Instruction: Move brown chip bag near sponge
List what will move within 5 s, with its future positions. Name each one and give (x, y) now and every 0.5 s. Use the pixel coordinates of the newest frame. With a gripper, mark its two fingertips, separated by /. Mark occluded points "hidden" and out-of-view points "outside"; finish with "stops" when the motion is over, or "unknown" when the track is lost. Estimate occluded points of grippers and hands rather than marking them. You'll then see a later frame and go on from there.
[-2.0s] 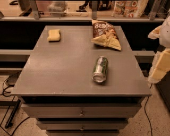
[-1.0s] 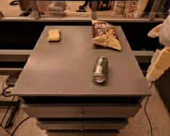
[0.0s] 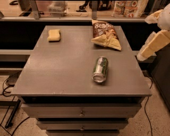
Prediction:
robot gripper: (139, 58)/(146, 20) (128, 52)/(137, 22) (117, 46)/(128, 24) (108, 42)/(121, 26) (104, 42)/(115, 28) (100, 42)/(110, 30) (98, 43)/(108, 31) (101, 43)/(106, 34) (102, 42)/(105, 36) (102, 42)/(104, 37) (102, 42)/(104, 37)

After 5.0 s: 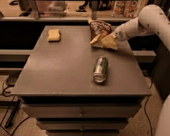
brown chip bag: (102, 35) (102, 35) (102, 35) (102, 35) (98, 35) (93, 36) (87, 36) (80, 36) (72, 35) (64, 35) (61, 36)
yellow sponge: (54, 35) (54, 35) (54, 35) (54, 35) (54, 35) (54, 35) (54, 35) (54, 35) (54, 35) (46, 38) (42, 39)
robot gripper: (102, 42)/(104, 37) (102, 42)/(104, 37) (102, 42)/(104, 37) (101, 42)/(103, 37) (96, 42)/(98, 38) (89, 43)/(91, 39) (81, 44)/(83, 39) (73, 43)/(75, 38) (65, 41)/(67, 37) (57, 38)/(59, 34) (54, 38)/(57, 31)

